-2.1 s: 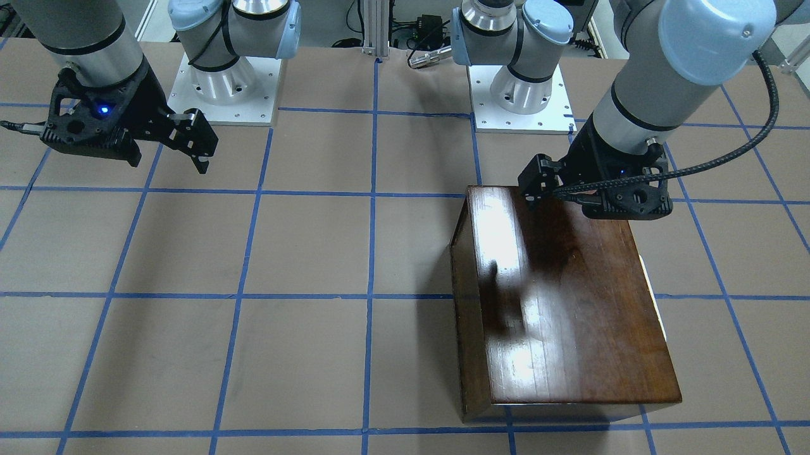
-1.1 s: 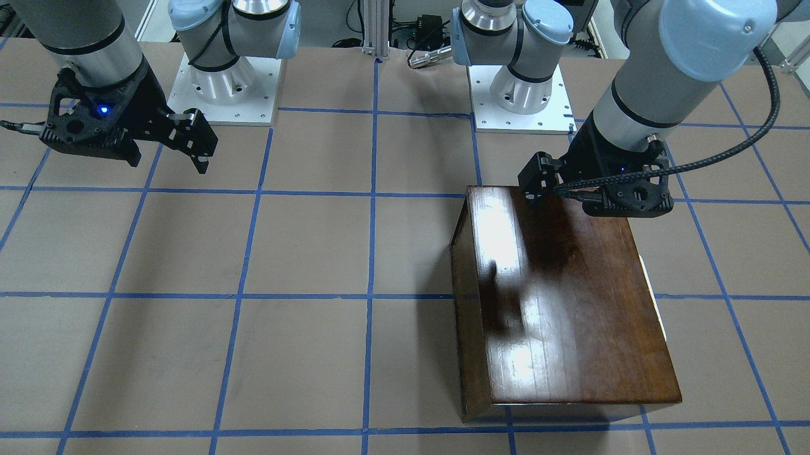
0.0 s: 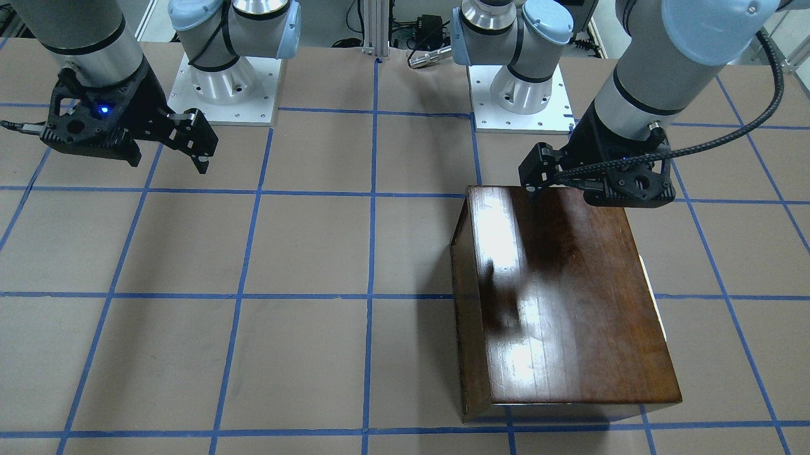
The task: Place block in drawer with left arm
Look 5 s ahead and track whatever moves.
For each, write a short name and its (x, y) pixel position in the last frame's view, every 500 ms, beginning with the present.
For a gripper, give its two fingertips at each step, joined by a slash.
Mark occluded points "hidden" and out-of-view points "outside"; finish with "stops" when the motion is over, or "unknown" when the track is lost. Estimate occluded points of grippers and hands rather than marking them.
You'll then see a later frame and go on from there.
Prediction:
robot's left gripper: (589, 199)/(530, 198) (589, 200)/(530, 198) (589, 201)/(531, 199) (591, 201)/(533, 199) (592, 201)/(533, 200) (600, 208)/(541, 208) (634, 216)/(576, 218) (686, 226)/(628, 226) (734, 257)/(681, 253) (740, 295)/(691, 287) (718, 309)/(674, 299)

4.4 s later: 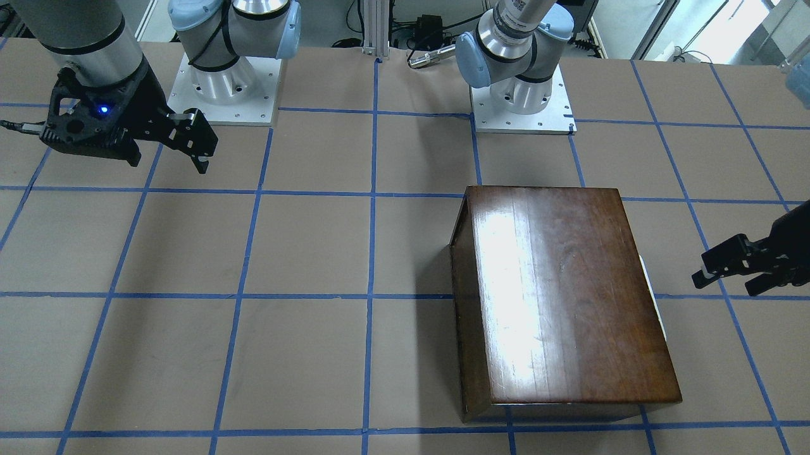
wooden drawer with metal handle: (570, 301) (570, 301) (570, 301) (570, 301) (570, 301) (570, 301) (570, 301) (576, 301) (583, 301) (594, 301) (606, 301)
robot's left gripper: (745, 289)/(696, 281) (722, 307)/(677, 297) (705, 311)/(663, 301) (687, 306)/(647, 296) (679, 304)/(640, 294) (676, 305)/(637, 296) (675, 309)/(637, 298) (680, 309)/(643, 298) (687, 310)/(650, 298) (698, 313)/(661, 301) (712, 316)/(674, 302)

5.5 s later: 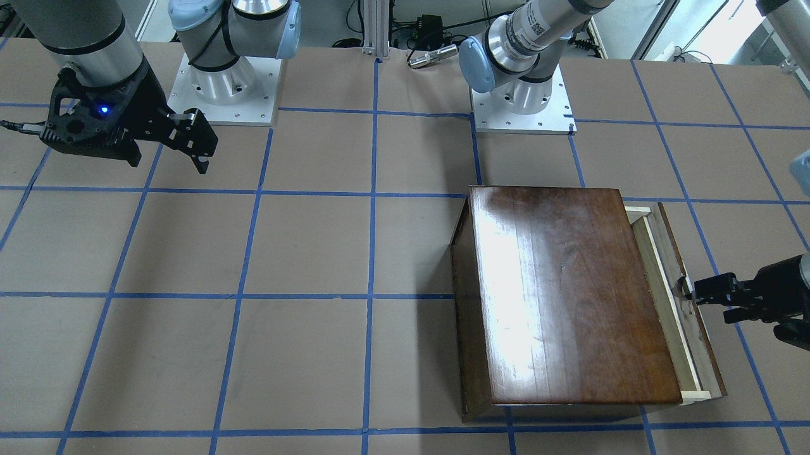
wooden drawer with metal handle: (613, 301) (619, 301) (626, 301) (630, 301) (635, 301) (639, 301) (644, 302) (648, 302) (651, 303) stops
robot's left gripper: (725, 318)/(685, 304) (732, 320)/(691, 305) (739, 323)/(698, 308) (745, 323)/(704, 307) (747, 322)/(706, 307) (759, 328)/(716, 311) (762, 329)/(719, 312) (767, 329)/(723, 312) (770, 329)/(726, 312) stops

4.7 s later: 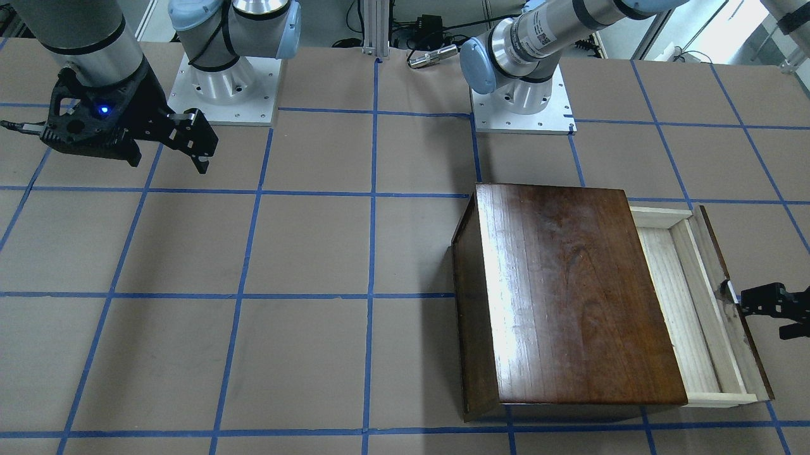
robot's left gripper: (778, 333)/(732, 314) (771, 326)/(727, 308) (788, 315)/(743, 297) outside/(809, 304) outside outside outside outside outside outside outside

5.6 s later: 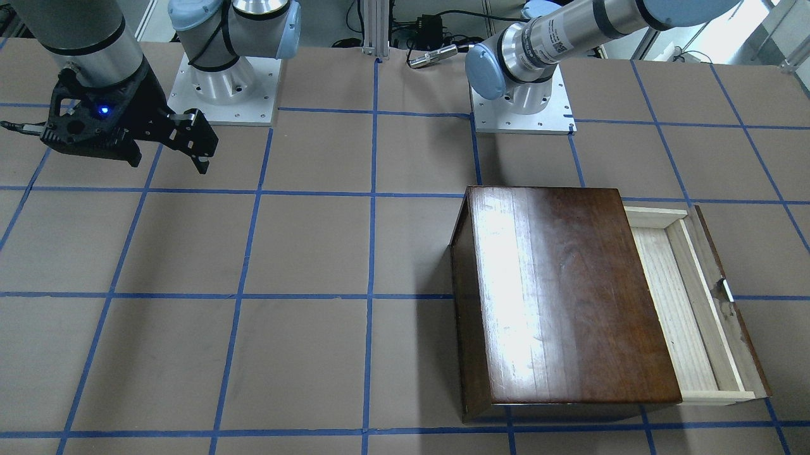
yellow block: hidden (788, 307) (763, 306) (724, 304) (696, 305) (685, 308) (674, 311) stops
robot's left gripper: outside outside (759, 292)/(725, 290) (720, 291)/(689, 289) (696, 305)/(667, 304) (691, 306)/(655, 304) (715, 302)/(662, 298) (702, 288)/(644, 288) (646, 258)/(586, 262) (595, 235)/(535, 238) (587, 218)/(528, 217)

